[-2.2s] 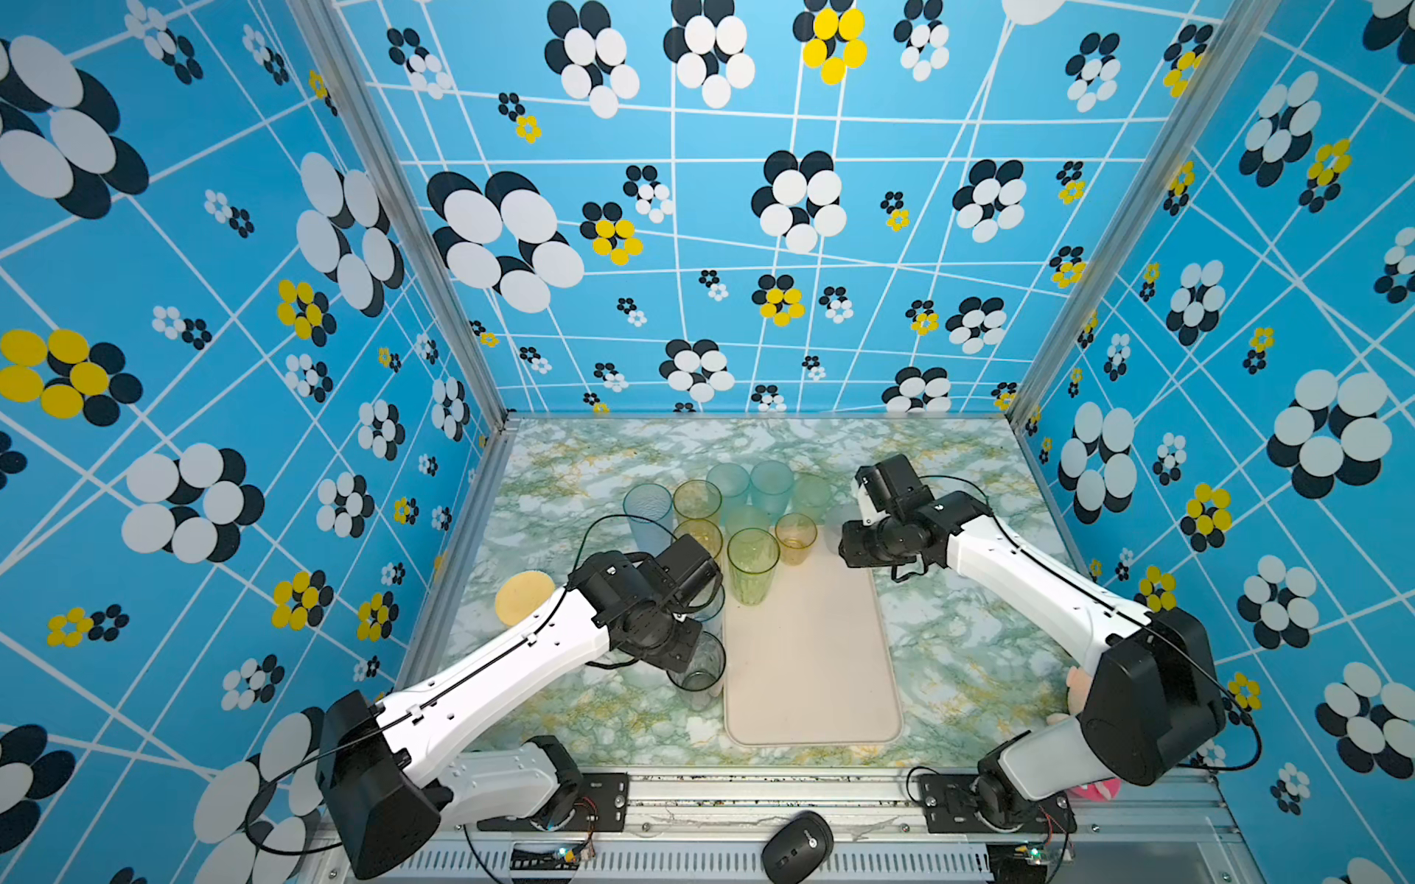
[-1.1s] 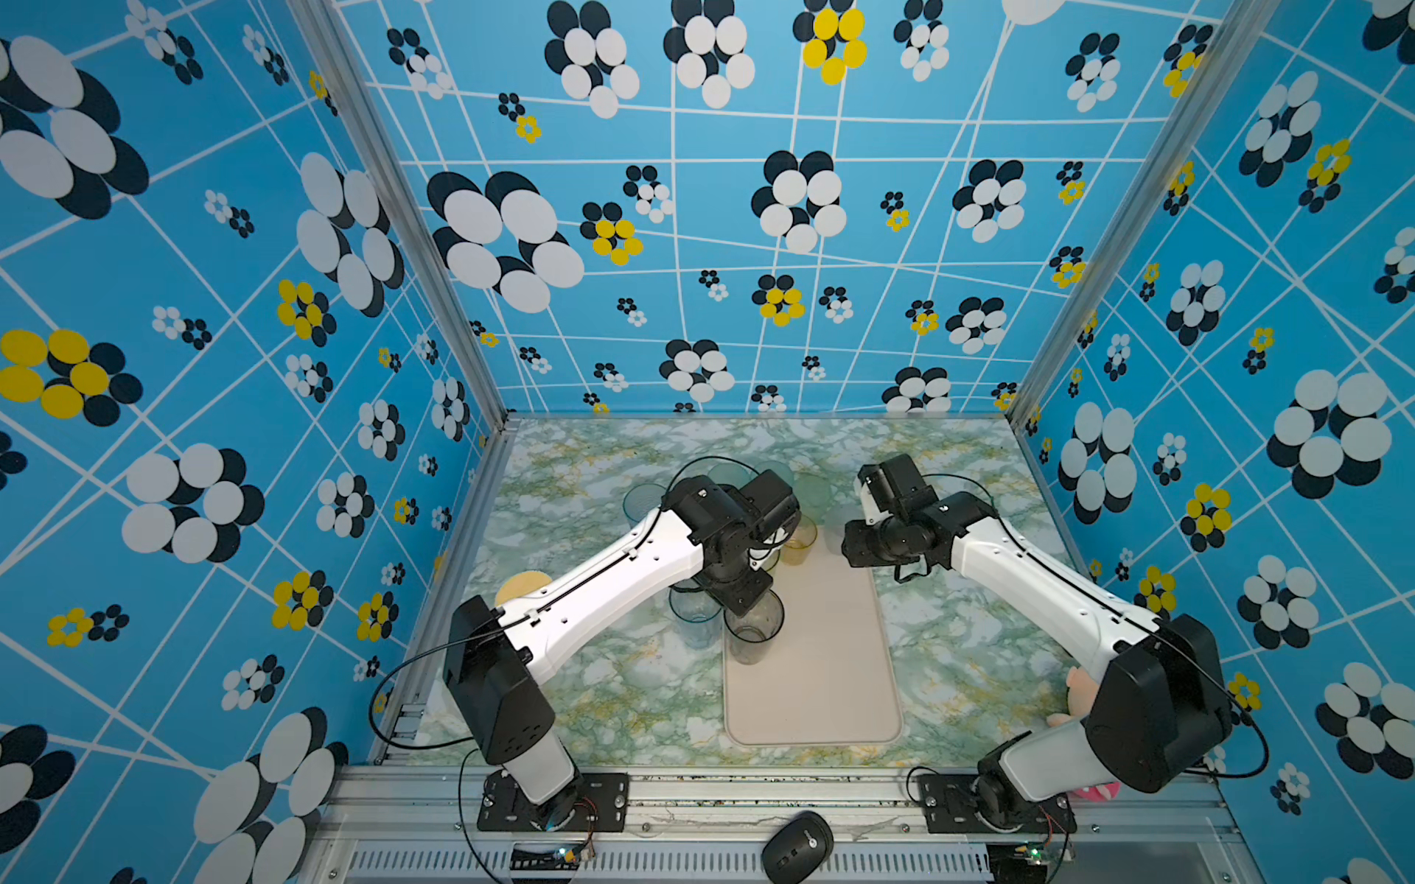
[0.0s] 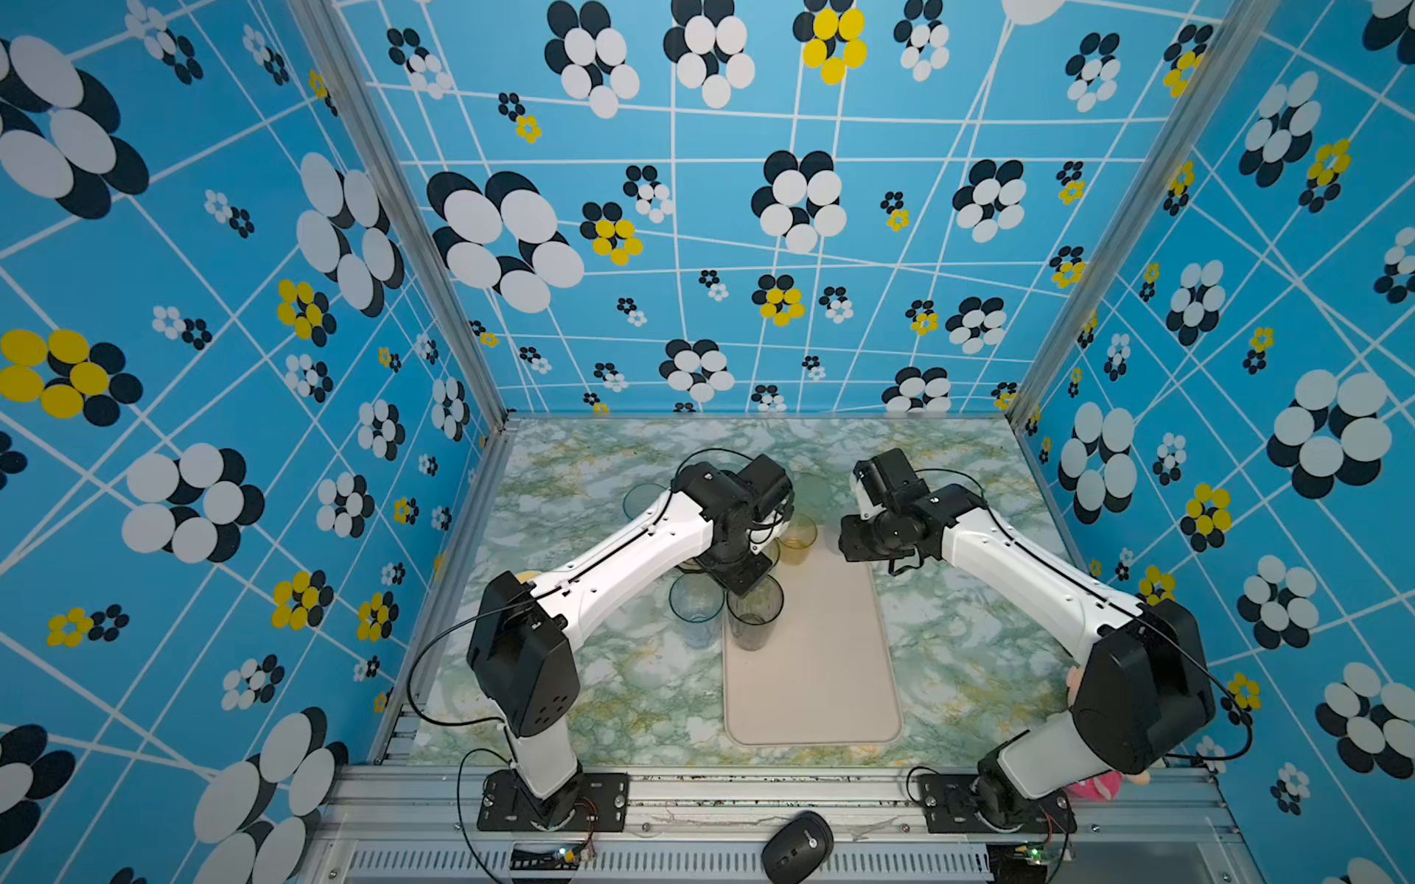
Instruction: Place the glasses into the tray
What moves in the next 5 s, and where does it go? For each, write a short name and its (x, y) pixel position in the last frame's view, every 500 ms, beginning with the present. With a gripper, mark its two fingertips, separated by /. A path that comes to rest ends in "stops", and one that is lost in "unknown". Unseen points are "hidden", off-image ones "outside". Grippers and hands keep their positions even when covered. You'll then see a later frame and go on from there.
robot's left gripper: (737, 579)/(738, 581) (738, 582)/(739, 584) (738, 581)/(741, 584) (736, 579)/(743, 586) (737, 582)/(742, 586) (735, 582)/(742, 589) (737, 580)/(747, 590) (739, 572)/(750, 582) (734, 530)/(746, 540) (669, 497)/(685, 502) (670, 485)/(686, 489)
robot's right gripper: (840, 545)/(864, 544) (838, 548)/(862, 547) (838, 549)/(862, 547) (838, 549)/(862, 547) (838, 549)/(862, 547) (838, 549)/(862, 547) (838, 549)/(862, 547) (838, 549)/(862, 547) (839, 547)/(864, 546) (837, 473)/(853, 474) (826, 474)/(839, 474)

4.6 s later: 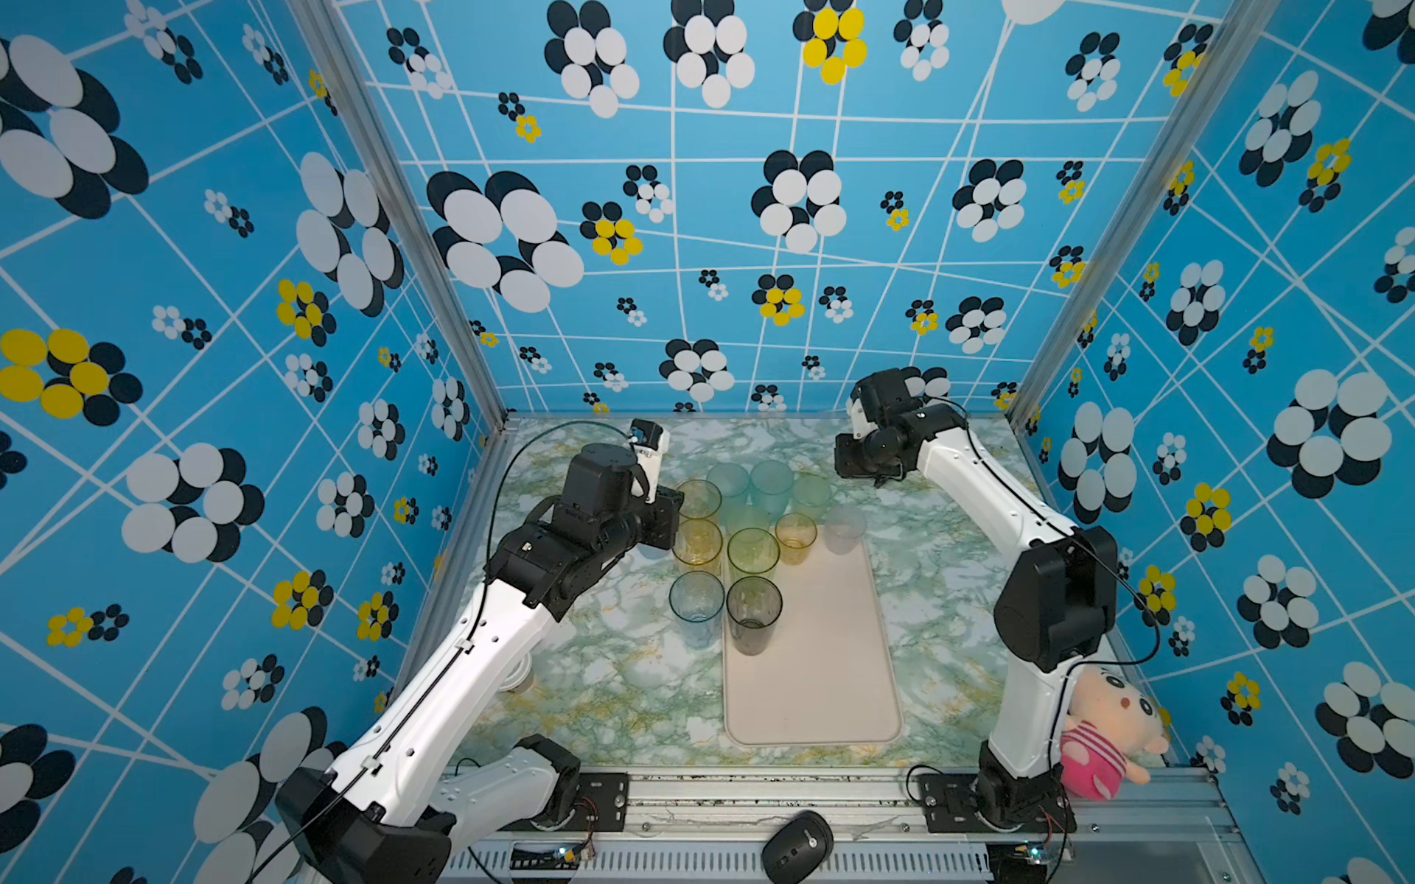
small pale green glass: (811, 497) (811, 497) (811, 497) (811, 497) (811, 497) (821, 511) (830, 526) (835, 541) (819, 564) (806, 578) (801, 579)
robot's right gripper: (835, 467)/(850, 467) (826, 476)/(838, 476) (824, 484)/(834, 484) (822, 486)/(831, 486) (824, 488)/(827, 487) (829, 483)/(830, 483) (865, 454)/(867, 453) (859, 548)/(860, 548) (834, 564)/(836, 564) (825, 570)/(826, 570) (820, 568)/(822, 568)

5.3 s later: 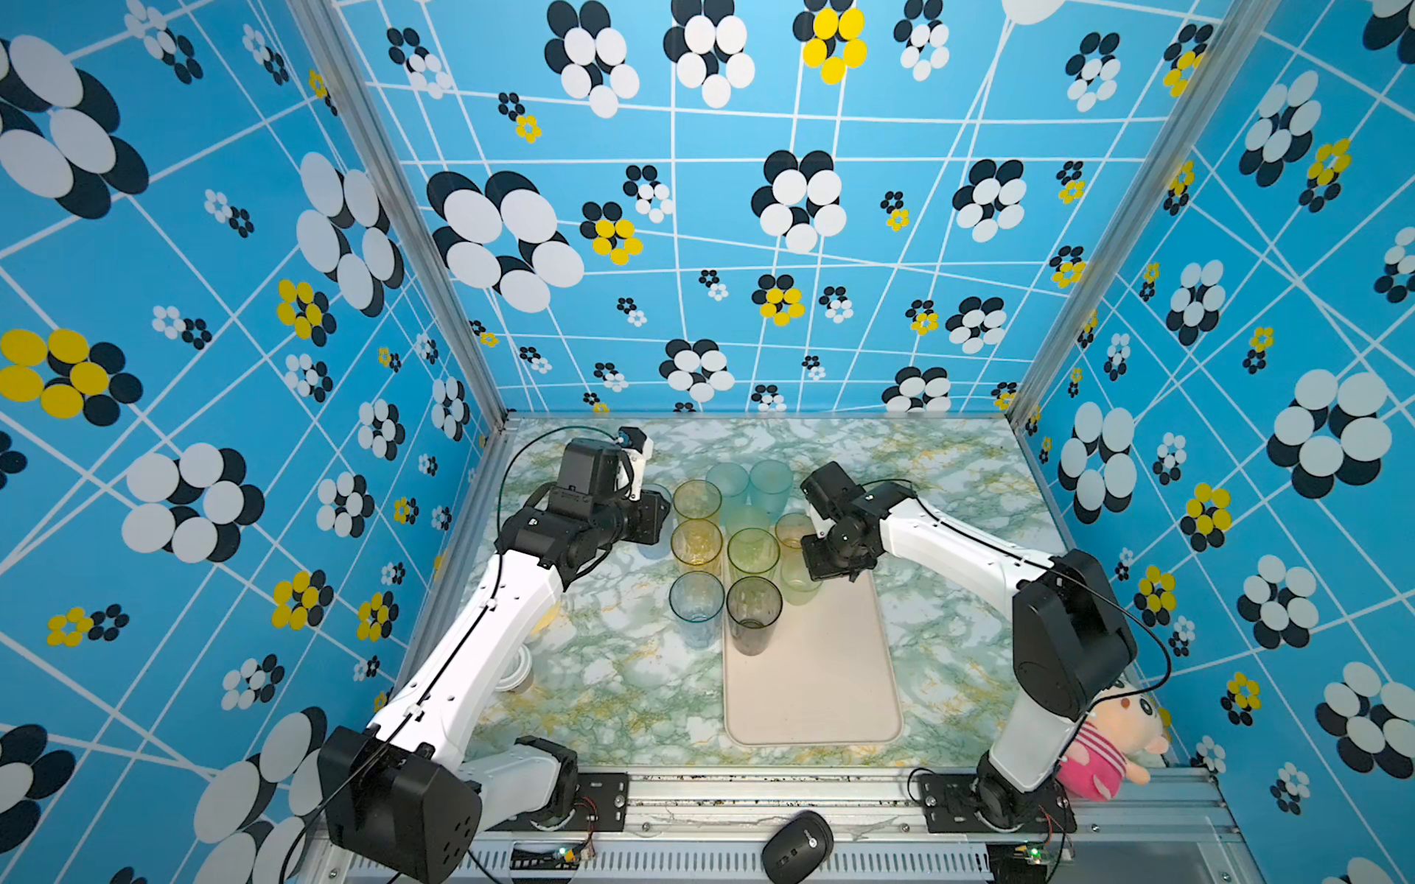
clear blue glass: (696, 608) (696, 608) (696, 608) (696, 608) (696, 608) (696, 608) (696, 608) (696, 608) (692, 610) (685, 619) (695, 643)
robot's left gripper: (649, 503)/(668, 506) (648, 505)/(666, 507) (647, 518)/(664, 521) (645, 557)/(662, 562) (651, 577)/(668, 581) (659, 581)/(675, 586) (666, 584)/(678, 588) (669, 587)/(677, 589) (670, 590)/(672, 590) (661, 596)/(663, 597) (661, 610)/(663, 611)
robot's right gripper: (817, 570)/(821, 569) (812, 568)/(822, 567) (811, 566)/(828, 563) (846, 566)/(868, 564) (853, 572)/(875, 571) (854, 575)/(877, 575) stops

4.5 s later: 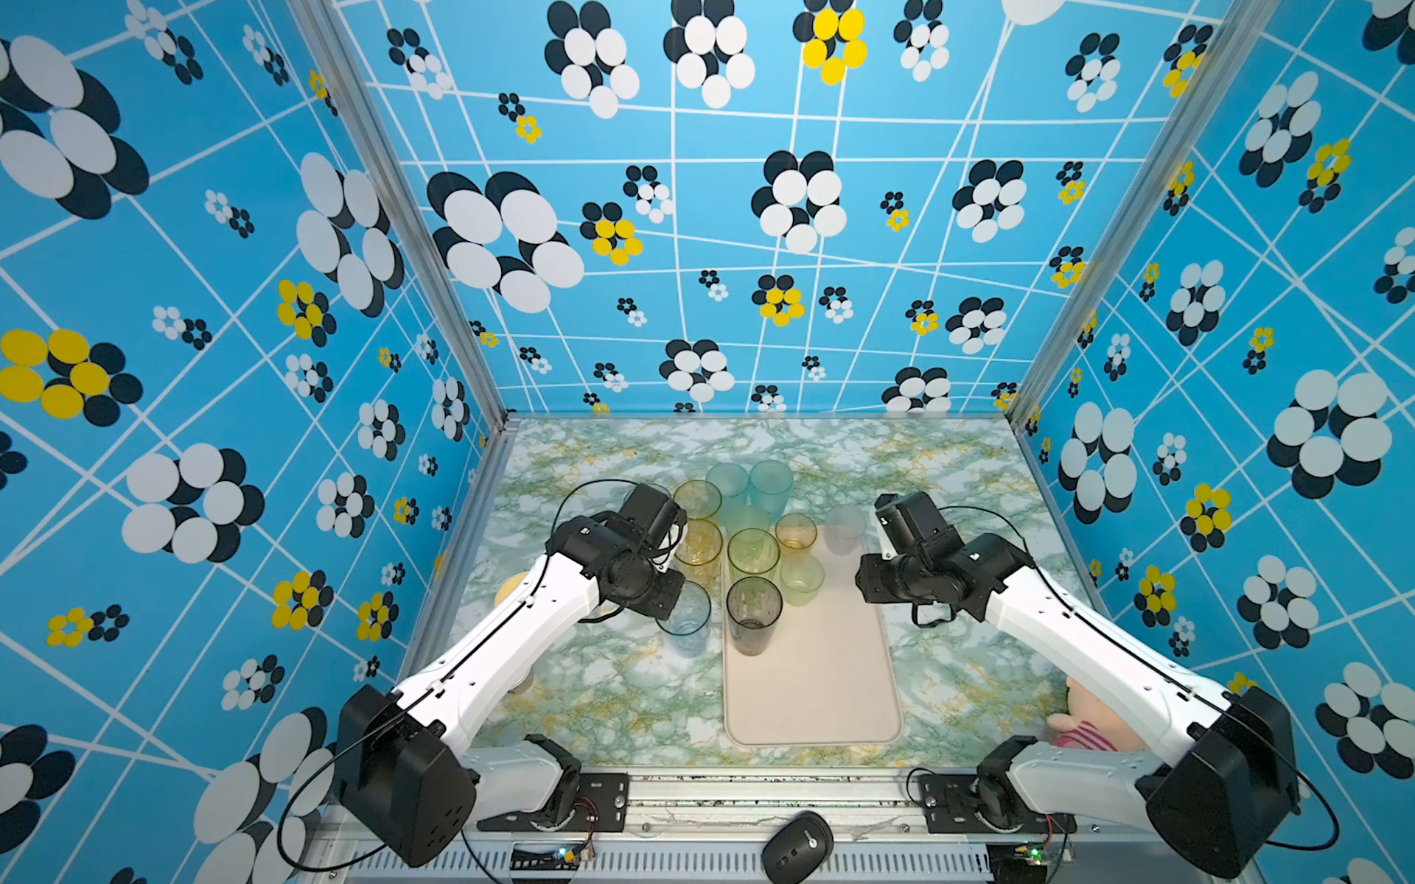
clear blue glass: (685, 619) (695, 643) (705, 667) (733, 683) (749, 687) stops
robot's left gripper: (661, 596)/(663, 597) (661, 610)/(663, 611) (686, 642)/(687, 643) (719, 657)/(721, 659) (737, 659)/(739, 661) (738, 647)/(740, 649) (738, 651)/(739, 652) (739, 649)/(741, 650) (735, 645)/(744, 654) (733, 643)/(745, 655) (721, 623)/(733, 635)

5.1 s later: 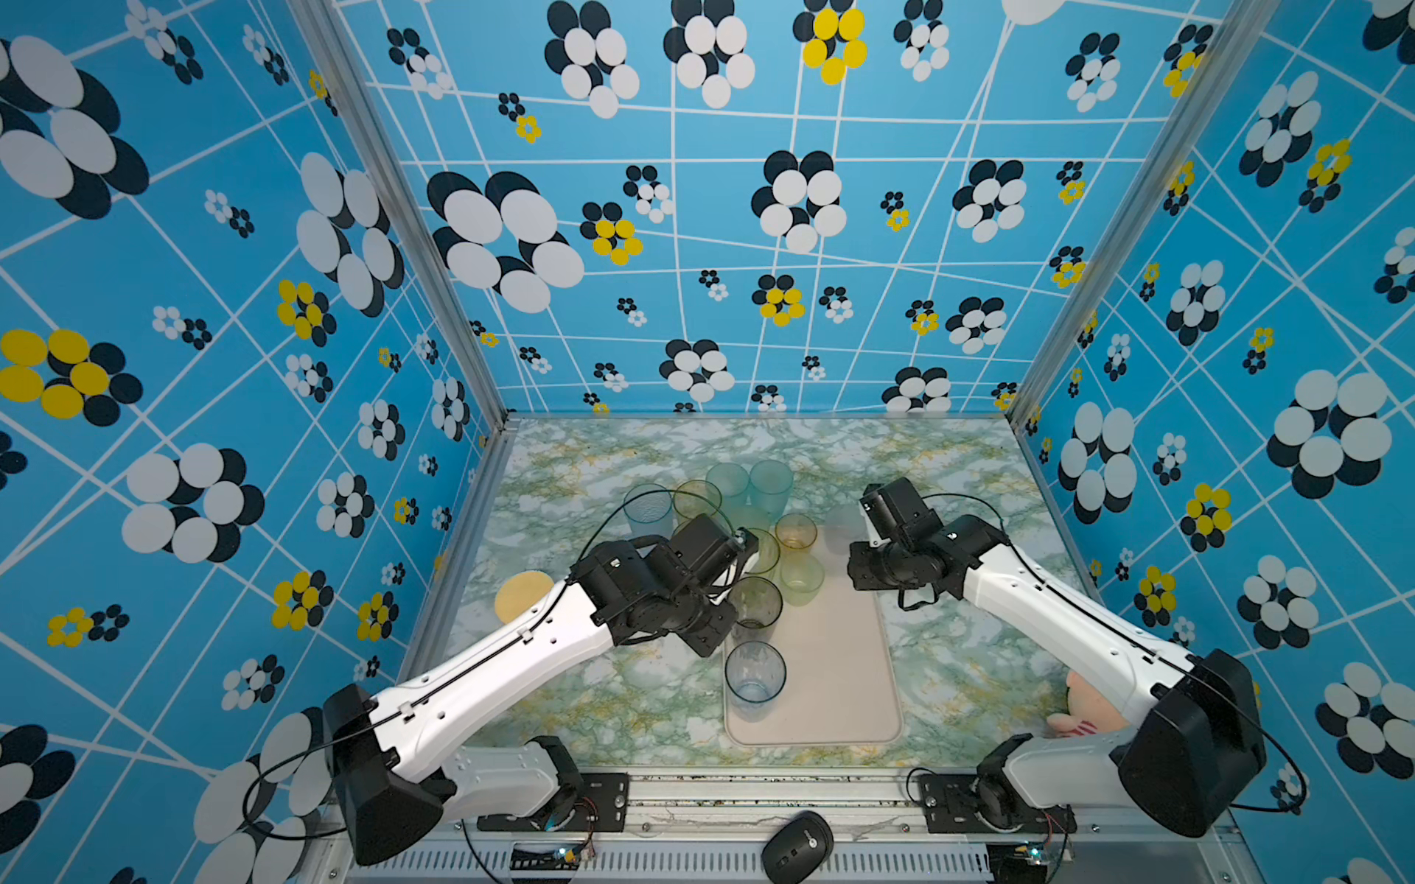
robot's left gripper: (712, 611)/(726, 623) (637, 537)/(654, 541) (609, 508)/(622, 508) (613, 505)/(626, 505) stops
robot's right gripper: (849, 570)/(871, 570) (849, 570)/(871, 570) (842, 561)/(864, 560) (810, 509)/(827, 507) (786, 474)/(799, 473) (788, 473)/(800, 472) (785, 472)/(796, 471) (784, 469)/(791, 468) (786, 471)/(790, 471) (789, 472)/(790, 472) (798, 459)/(799, 459)

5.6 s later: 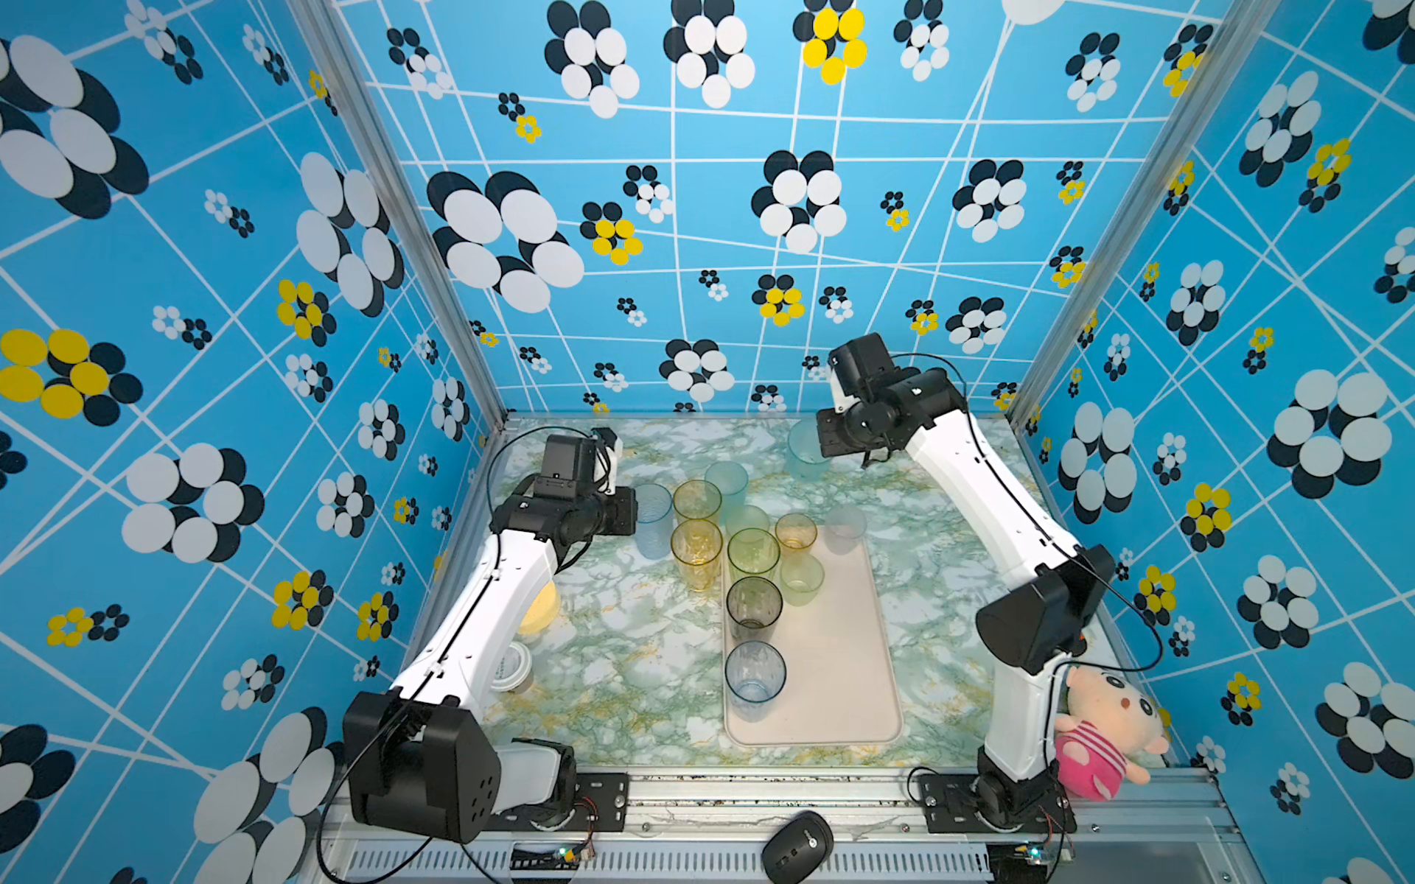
frosted teal glass: (809, 451) (857, 509) (866, 551) (859, 558) stops
robot's right gripper: (834, 437)/(836, 436) (890, 492)/(891, 492) (890, 547)/(891, 547) (880, 543)/(881, 543) (878, 546)/(879, 546) (876, 551)/(877, 551) (874, 550)/(880, 550) (871, 549)/(887, 549) stops

